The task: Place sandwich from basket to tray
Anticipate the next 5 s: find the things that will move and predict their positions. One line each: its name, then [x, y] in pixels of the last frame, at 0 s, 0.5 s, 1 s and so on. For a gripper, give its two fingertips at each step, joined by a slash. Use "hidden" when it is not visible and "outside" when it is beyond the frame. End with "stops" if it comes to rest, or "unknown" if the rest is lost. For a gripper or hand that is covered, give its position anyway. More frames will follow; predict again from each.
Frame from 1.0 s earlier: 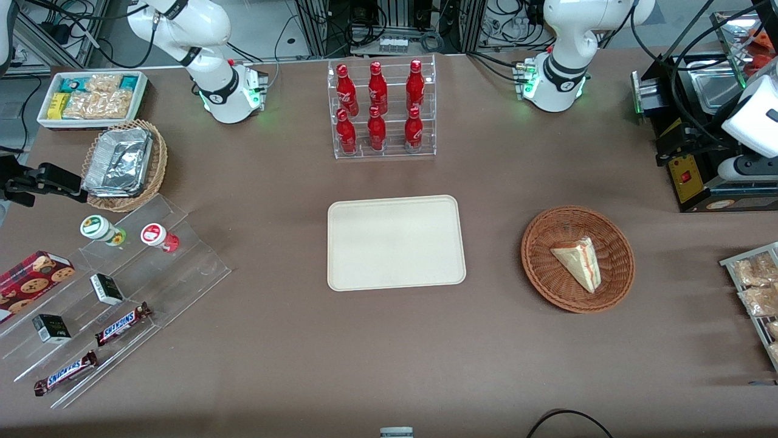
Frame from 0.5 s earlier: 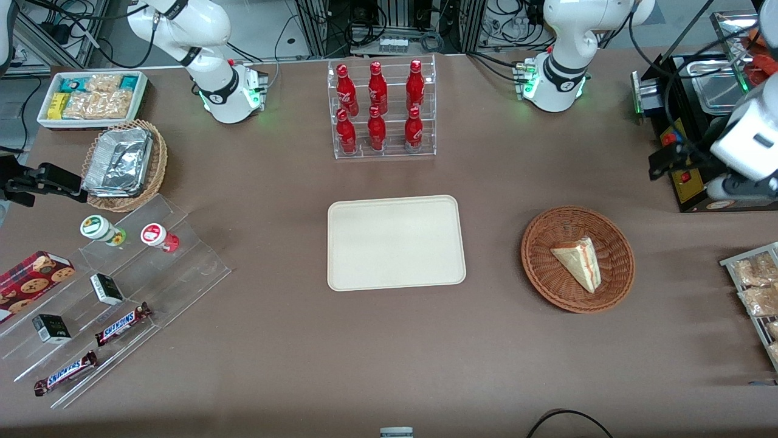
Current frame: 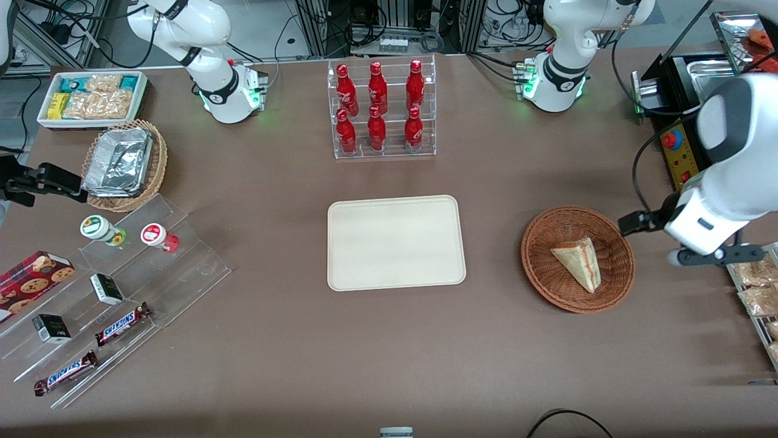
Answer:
triangular sandwich: [580, 263] [580, 263] [580, 263] [580, 263] [574, 260] [561, 255] [546, 251] [487, 248] [428, 246] [397, 242] [394, 236]
gripper: [624, 232]/[669, 229] [596, 254]/[631, 241] [576, 256]/[605, 240] [569, 258]/[597, 243] [574, 256]/[587, 249] [587, 250]/[592, 248] [546, 233]/[552, 231] [464, 227]/[470, 227] [407, 229]/[412, 229] [395, 225]/[400, 225] [387, 223]/[402, 223]

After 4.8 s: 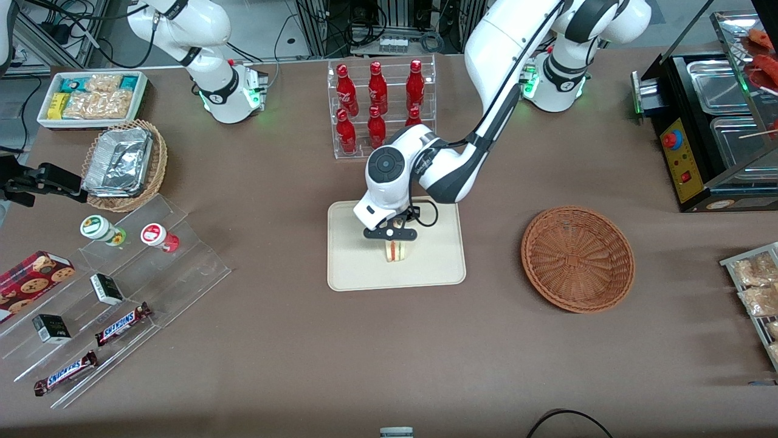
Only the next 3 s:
gripper: [392, 222]/[398, 222] [378, 228]/[407, 226] [435, 229]/[474, 218] [538, 207]/[582, 194] [602, 173]/[648, 165] [623, 162]/[669, 156] [656, 176]/[706, 171]

